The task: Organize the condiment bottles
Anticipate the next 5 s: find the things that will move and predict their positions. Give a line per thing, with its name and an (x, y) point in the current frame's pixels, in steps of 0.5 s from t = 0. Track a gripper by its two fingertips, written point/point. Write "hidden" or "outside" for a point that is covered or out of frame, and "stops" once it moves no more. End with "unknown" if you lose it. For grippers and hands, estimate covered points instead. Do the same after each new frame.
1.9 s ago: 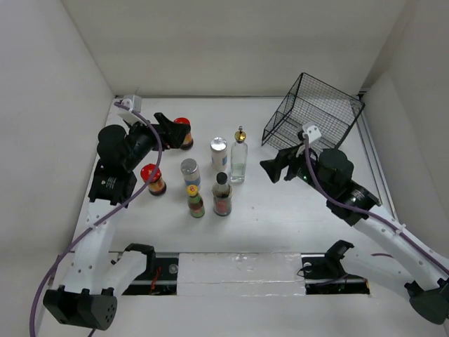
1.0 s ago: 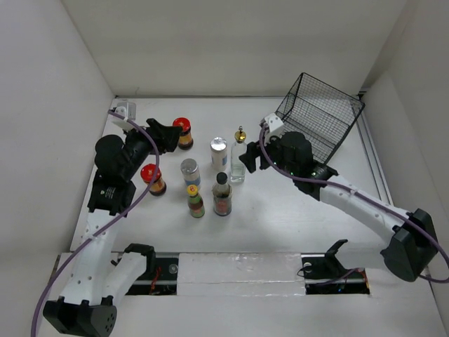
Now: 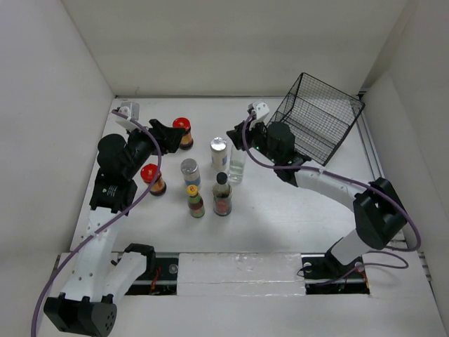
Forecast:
clear glass bottle with gold spout: (238, 157) (270, 121) (302, 86) (318, 74) (313, 89) (310, 99) stops
robot's right gripper: (227, 131)/(234, 126) (277, 54)/(288, 51) (316, 19)/(327, 18) (321, 22)/(332, 21) (314, 48)/(323, 48) (307, 71)/(315, 71) (305, 65)/(328, 65) (288, 83)/(288, 83) (228, 176)/(238, 150) (213, 188)/(223, 167) (213, 177)/(217, 170)

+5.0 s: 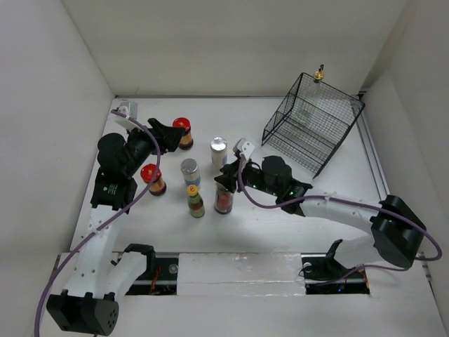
black-capped bottle with red label: (224, 194) (271, 142) (339, 86) (349, 94) (342, 106) (335, 117) stops
white shaker with silver lid: (219, 154) (219, 154) (219, 154) (219, 154) (219, 154) (219, 154) (219, 154) (219, 154) (219, 154) (225, 148) (287, 97)
robot's right gripper: (214, 177)/(219, 170) (272, 104)/(282, 100) (353, 50)/(366, 51) (360, 55)/(372, 57) (346, 86)/(355, 88) (337, 95)/(351, 99) (339, 67)/(346, 67) (229, 147)/(244, 133) (212, 156)/(225, 142) (215, 147)/(226, 138) (281, 84)/(299, 81)

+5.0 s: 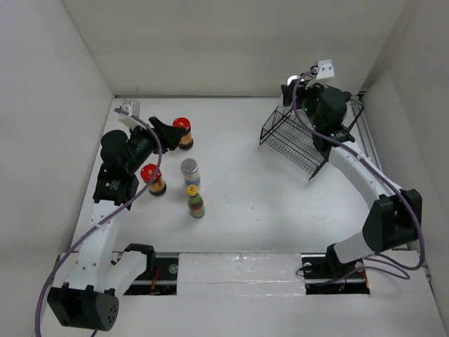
white shaker with silver lid: (289, 95) (298, 106) (294, 117) stops
green-label sauce bottle with yellow cap: (196, 202) (196, 202) (196, 202) (196, 202) (196, 202) (202, 193) (215, 174) (229, 155) (297, 112) (321, 112) (313, 118)
robot's right gripper: (283, 85)/(300, 82) (293, 93)/(309, 92) (287, 108)/(301, 108) (287, 93)/(308, 92) (217, 156)/(228, 143) (191, 202)/(196, 180) (184, 191)/(187, 183) (209, 162)/(214, 155) (305, 92)/(316, 91) (328, 88)/(339, 88) (315, 101)/(324, 102)

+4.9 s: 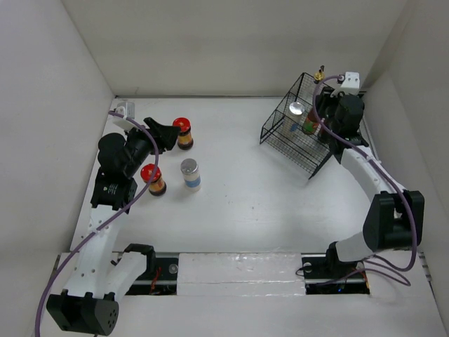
green-label sauce bottle with yellow cap: (314, 117) (309, 124) (306, 127) stops
blue-label shaker with silver lid: (191, 175) (191, 175) (191, 175) (191, 175) (191, 175) (195, 175) (284, 119) (326, 121) (329, 127) (323, 137) (323, 139)
robot's left gripper: (165, 128)/(178, 126) (166, 128)/(179, 127) (166, 128)/(179, 127) (165, 128)/(179, 126) (155, 129)/(176, 124) (155, 129)/(176, 125) (156, 129)/(178, 125) stops
robot's right gripper: (318, 95)/(328, 96) (312, 107)/(321, 108) (309, 95)/(328, 97) (249, 126)/(260, 119) (189, 184)/(199, 167) (182, 170)/(190, 159) (276, 103)/(293, 97) (332, 103)/(350, 107) (331, 108)/(348, 112) (322, 120)/(338, 124) (320, 118)/(340, 124)

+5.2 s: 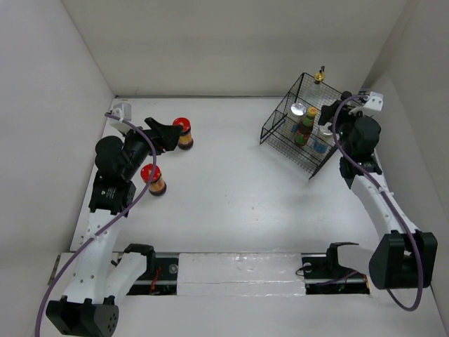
red-lidded sauce jar: (183, 133) (183, 133) (183, 133) (183, 133) (199, 140) (222, 148) (243, 139) (280, 113) (280, 120) (280, 128) (281, 129)
robot's left gripper: (160, 128)/(181, 125) (159, 128)/(174, 125) (156, 128)/(172, 125) (158, 128)/(173, 125) stops
robot's right gripper: (323, 106)/(344, 111) (223, 118)/(237, 108) (181, 147)/(193, 133) (173, 132)/(187, 119) (176, 130)/(188, 122) (214, 144)/(226, 137) (231, 135)/(245, 128) (271, 103)/(288, 99) (277, 105)/(293, 102) (274, 115)/(289, 113) (271, 115)/(288, 112)

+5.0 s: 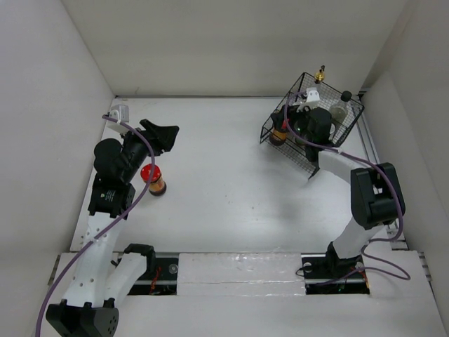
red-lidded sauce jar: (154, 180) (154, 180) (154, 180) (154, 179) (171, 170) (208, 152) (245, 133) (288, 133) (313, 141) (314, 145) (311, 149)
robot's left gripper: (162, 128)/(176, 126) (161, 128)/(175, 126) (145, 132)/(161, 124) (142, 130)/(158, 122) (141, 130)/(157, 123) (141, 130)/(158, 123) (149, 128)/(165, 123) (158, 128)/(174, 124) (159, 129)/(175, 124) (160, 129)/(176, 125) (162, 129)/(178, 125)
robot's right gripper: (271, 114)/(288, 112) (268, 100)/(285, 96) (179, 176)/(185, 157) (152, 187)/(158, 168) (143, 185)/(151, 167) (149, 184)/(156, 170) (230, 132)/(244, 121) (297, 122)/(316, 122) (303, 126)/(322, 128) (304, 133)/(322, 137) (302, 132)/(322, 138)

